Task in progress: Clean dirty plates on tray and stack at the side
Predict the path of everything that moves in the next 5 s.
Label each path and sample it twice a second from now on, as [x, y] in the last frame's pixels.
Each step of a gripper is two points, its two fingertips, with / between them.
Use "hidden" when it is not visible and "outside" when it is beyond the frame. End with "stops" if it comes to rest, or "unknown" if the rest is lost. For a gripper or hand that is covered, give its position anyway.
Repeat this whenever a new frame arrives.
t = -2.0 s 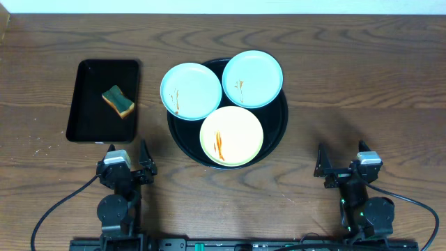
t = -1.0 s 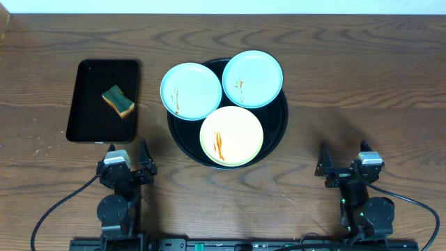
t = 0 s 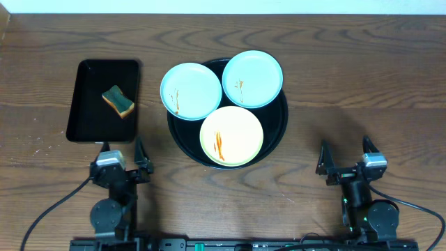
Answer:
green and orange sponge: [118, 101] [118, 101] [118, 101] [118, 101] [118, 101] [118, 101] [118, 101] [118, 101] [121, 105] [109, 95] [131, 96]
robot's left gripper: [107, 143]/[136, 137] [104, 128]/[136, 125] [101, 120]/[134, 115] [113, 103]/[142, 98] [95, 89]/[117, 75] [105, 98]/[123, 88] [110, 101]/[123, 94] [111, 101]/[123, 95] [118, 101]/[119, 100] [101, 85]/[102, 85] [132, 86]/[133, 85]
robot's right gripper: [324, 139]/[363, 136] [328, 128]/[371, 122] [309, 100]/[346, 89] [291, 88]/[323, 80] [289, 89]/[319, 83] [288, 93]/[319, 88] [289, 93]/[320, 89] [290, 93]/[321, 89] [290, 93]/[321, 89] [283, 93]/[311, 90] [270, 109]/[282, 108]

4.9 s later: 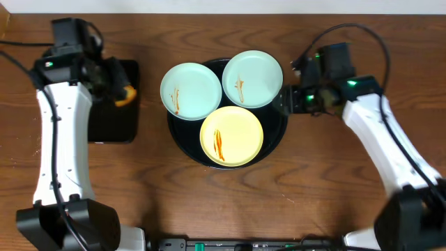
green and orange sponge: [123, 94] [160, 104] [166, 108] [173, 109] [194, 119] [206, 131] [209, 141] [213, 145] [217, 143] stops
robot's left gripper: [120, 85]/[122, 84] [157, 95]/[159, 95] [163, 98]/[165, 98] [166, 98]/[168, 98] [200, 116]/[201, 115] [205, 115]/[207, 115] [215, 120]/[217, 120] [215, 135]/[216, 135] [222, 130]/[224, 130] [214, 137]/[216, 137] [234, 136]/[235, 136]
robot's right gripper: [273, 103]/[289, 103] [256, 123]/[266, 122] [254, 131]/[262, 130] [257, 132]/[257, 132] [258, 132]/[258, 132] stops

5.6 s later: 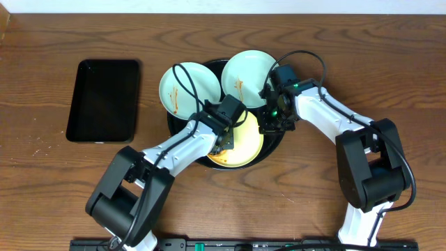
green and orange sponge: [217, 148] [221, 141] [225, 134] [226, 131] [221, 135] [216, 139] [207, 136] [194, 126] [188, 121] [173, 111] [168, 108]
yellow plate: [232, 137] [232, 137] [233, 137] [233, 136] [232, 135] [232, 134] [230, 134] [227, 134] [236, 131] [263, 107] [268, 96]
robot's left gripper: [216, 141]/[217, 141] [235, 131]/[236, 131] [214, 140]/[215, 140] [223, 129]/[225, 129] [235, 148]/[237, 148] [226, 127]/[227, 127] [203, 140]/[205, 140] [187, 112]/[188, 112] [183, 110]/[185, 110] [164, 99]/[166, 99] [160, 97]/[161, 96]
robot's right gripper: [261, 131]/[261, 131] [262, 131]/[262, 131] [262, 132]/[262, 132] [262, 132]/[262, 132] [262, 131]/[262, 131] [261, 131]/[261, 131] [259, 129]/[264, 129] [255, 129]/[255, 129] [264, 127]/[264, 127] [299, 98]/[299, 98] [296, 91]/[296, 91]

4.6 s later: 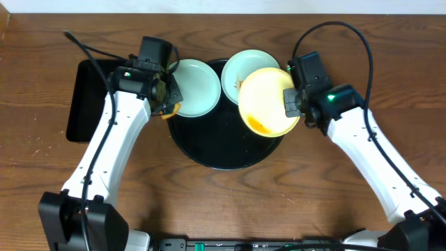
green and orange sponge: [169, 109] [168, 108] [168, 108] [168, 108] [168, 108] [168, 108] [168, 108] [168, 108] [168, 108] [163, 108] [142, 107]
yellow plate: [269, 102] [269, 95] [274, 94] [279, 114] [302, 112] [339, 112] [342, 114] [346, 115] [350, 116] stops
robot's left gripper: [161, 98]/[163, 98] [160, 97]/[161, 96] [160, 97]/[161, 96] [160, 96]/[161, 96] [160, 96]/[161, 96] [160, 96]/[161, 96] [161, 97]/[162, 96] [161, 97]/[162, 96] [161, 96]/[162, 96] [160, 96]/[161, 96] [132, 96]/[133, 95]
robot's right gripper: [302, 96]/[302, 96] [294, 90]/[294, 90] [293, 87]/[293, 87] [299, 99]/[299, 99] [337, 103]/[337, 103] [375, 111]/[375, 111] [381, 117]/[389, 121] [359, 101]/[376, 110] [324, 75]/[342, 80] [257, 63]/[273, 64] [211, 90]/[221, 91]

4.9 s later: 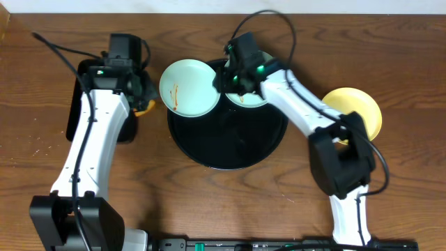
green and orange sponge: [143, 107] [141, 107] [141, 107] [142, 108] [147, 109] [163, 116] [187, 121] [202, 139] [206, 147] [205, 142] [203, 136]
light blue plate: [190, 88] [190, 88] [193, 111] [210, 130] [215, 133] [212, 131] [212, 131] [212, 131] [213, 133] [213, 130] [212, 128]
robot's left gripper: [134, 96]/[135, 95] [132, 96]/[133, 95] [132, 97]/[133, 96] [132, 97]/[133, 97] [141, 98]/[143, 97] [151, 108]/[152, 107] [183, 112]/[184, 112] [197, 133]/[198, 132] [199, 140]/[200, 139] [192, 129]/[194, 128] [201, 131]/[202, 131]
robot's right gripper: [214, 85]/[224, 86] [212, 96]/[220, 97] [221, 108]/[221, 108] [244, 127]/[244, 127] [241, 127]/[246, 126] [242, 127]/[242, 127] stops

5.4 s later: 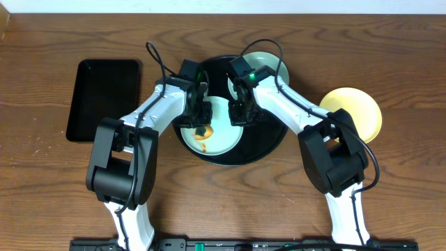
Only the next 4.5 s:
green and orange sponge: [202, 132] [201, 137] [200, 143] [203, 142] [210, 146] [207, 144] [204, 139] [208, 123] [213, 140] [178, 111]
robot's left gripper: [202, 125]/[203, 125] [195, 129]/[197, 128] [191, 134]/[192, 134] [205, 137]/[207, 137] [206, 140]/[207, 139] [198, 137]/[199, 136] [200, 127]/[201, 126] [204, 120]/[205, 120] [209, 133]/[210, 133] [172, 101]/[173, 100]

